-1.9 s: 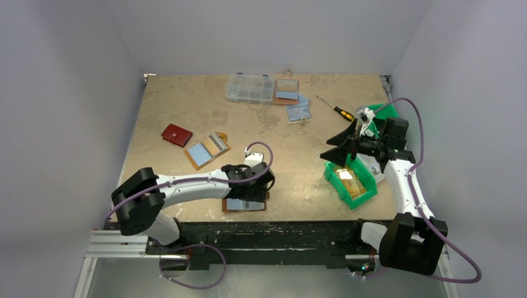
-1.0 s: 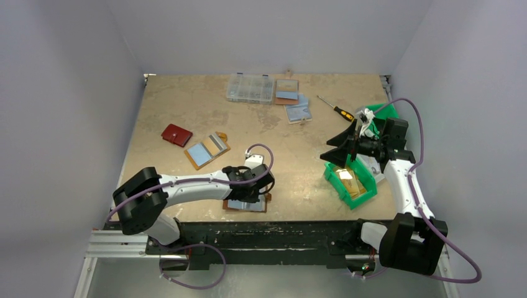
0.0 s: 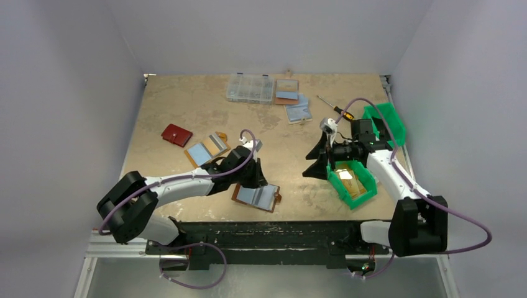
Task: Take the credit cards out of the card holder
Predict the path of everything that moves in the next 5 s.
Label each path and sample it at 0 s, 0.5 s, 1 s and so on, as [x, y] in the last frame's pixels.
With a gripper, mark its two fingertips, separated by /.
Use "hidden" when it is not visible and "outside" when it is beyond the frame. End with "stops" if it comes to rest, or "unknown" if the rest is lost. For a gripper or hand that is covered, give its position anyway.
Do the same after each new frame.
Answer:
brown card holder with clear sleeves: [256, 196] [256, 196] [256, 196] [256, 196] [256, 196] [253, 192] [248, 189] [247, 187] [247, 187] [247, 187] [252, 187]
left gripper: [260, 187]/[267, 184] [268, 205]/[273, 199] [270, 206]/[274, 201] [269, 207]/[273, 202] [268, 207]/[273, 203] [265, 206]/[269, 202] [259, 203]/[263, 199] [249, 196]/[254, 192] [235, 186]/[241, 182] [231, 182]/[238, 177] [231, 183]/[237, 179]

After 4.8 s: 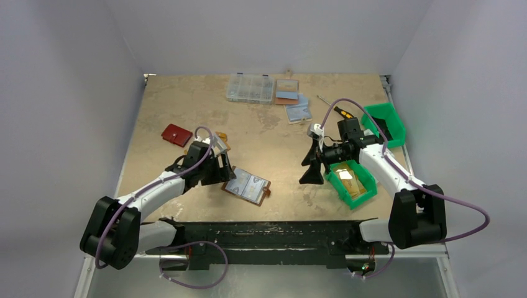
brown card holder with clear sleeves: [247, 187] [258, 188] [261, 188] [261, 188] [261, 188] [261, 188] [261, 188] [262, 187] [262, 184] [268, 180] [267, 173]
grey credit card: [255, 190] [267, 190] [270, 190] [270, 190] [270, 190] [270, 190] [270, 190] [270, 190] [270, 187] [277, 183] [276, 177]
left gripper: [229, 181]/[236, 176] [234, 186]/[239, 181] [234, 189]/[241, 182] [229, 191]/[241, 180] [234, 193]/[247, 182] [243, 193]/[254, 186] [244, 193]/[253, 186] [245, 192]/[254, 185] [250, 188]/[256, 183] [257, 184]/[262, 180] [257, 180]/[263, 176]
right gripper: [299, 182]/[301, 165] [298, 183]/[300, 165] [295, 188]/[296, 170] [291, 193]/[291, 174] [286, 192]/[284, 178] [279, 192]/[278, 183] [276, 195]/[275, 186] [275, 193]/[274, 186] [271, 192]/[271, 187] [270, 183]/[270, 180] [272, 178]/[272, 174]

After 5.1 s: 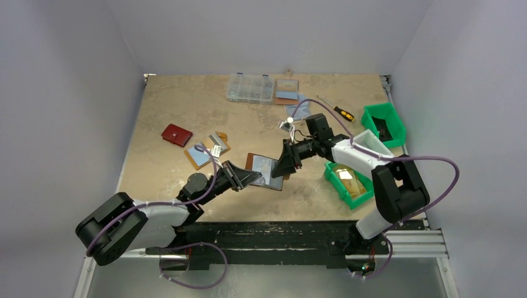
brown card holder with clear sleeves: [266, 171] [270, 172] [272, 172] [275, 171] [273, 169] [271, 169] [267, 171] [252, 175] [251, 188] stops
grey credit card: [275, 175] [279, 175] [281, 175] [283, 173] [282, 171] [280, 172] [276, 173] [273, 168] [297, 155] [341, 147] [369, 148]
left gripper: [256, 179]/[262, 175] [260, 179]/[266, 175] [263, 179]/[269, 175] [266, 178]/[271, 174] [264, 177]/[270, 173] [263, 176]/[269, 172] [257, 178]/[262, 173] [248, 180]/[253, 176] [241, 191]/[247, 187] [237, 190]/[245, 181] [236, 184]/[245, 174]
right gripper: [273, 177]/[273, 173] [274, 175]/[274, 172] [275, 174]/[274, 172] [275, 173]/[274, 171] [275, 174]/[274, 171] [276, 175]/[275, 173] [277, 177]/[276, 174] [279, 173]/[278, 171] [304, 160]/[303, 157] [348, 154]/[347, 150] [377, 152]/[376, 149]

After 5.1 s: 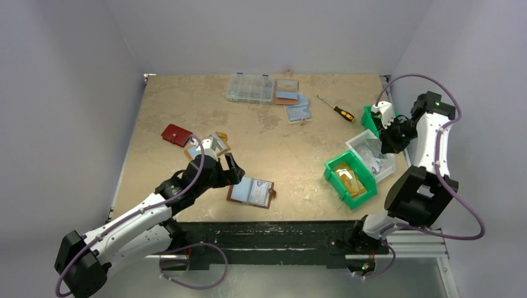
grey credit card: [374, 148] [373, 154] [372, 159] stops
left gripper: [236, 183]/[245, 172] [242, 180]/[248, 169] [241, 176]/[248, 164] [240, 166]/[249, 150] [223, 172]/[236, 151] [225, 174]/[238, 154] [242, 172]/[251, 159] [246, 179]/[258, 168] [245, 183]/[257, 173] [251, 184]/[260, 176] [265, 192]/[271, 186]
right gripper: [383, 152]/[381, 149] [384, 159]/[380, 153] [381, 142]/[374, 124] [372, 148]/[357, 135] [348, 137]/[359, 119] [342, 137]/[353, 118] [334, 141]/[344, 123] [331, 151]/[341, 133] [329, 156]/[339, 139] stops

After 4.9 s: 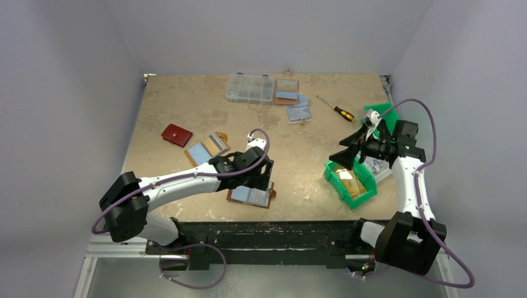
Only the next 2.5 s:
left gripper: [264, 190]/[270, 184] [266, 198]/[272, 192] [234, 144]/[240, 131] [223, 140]/[231, 124] [221, 145]/[232, 127] [220, 147]/[232, 129]
right gripper: [329, 157]/[339, 142] [328, 160]/[338, 144] [354, 140]/[342, 129] [365, 119]/[353, 100] stops

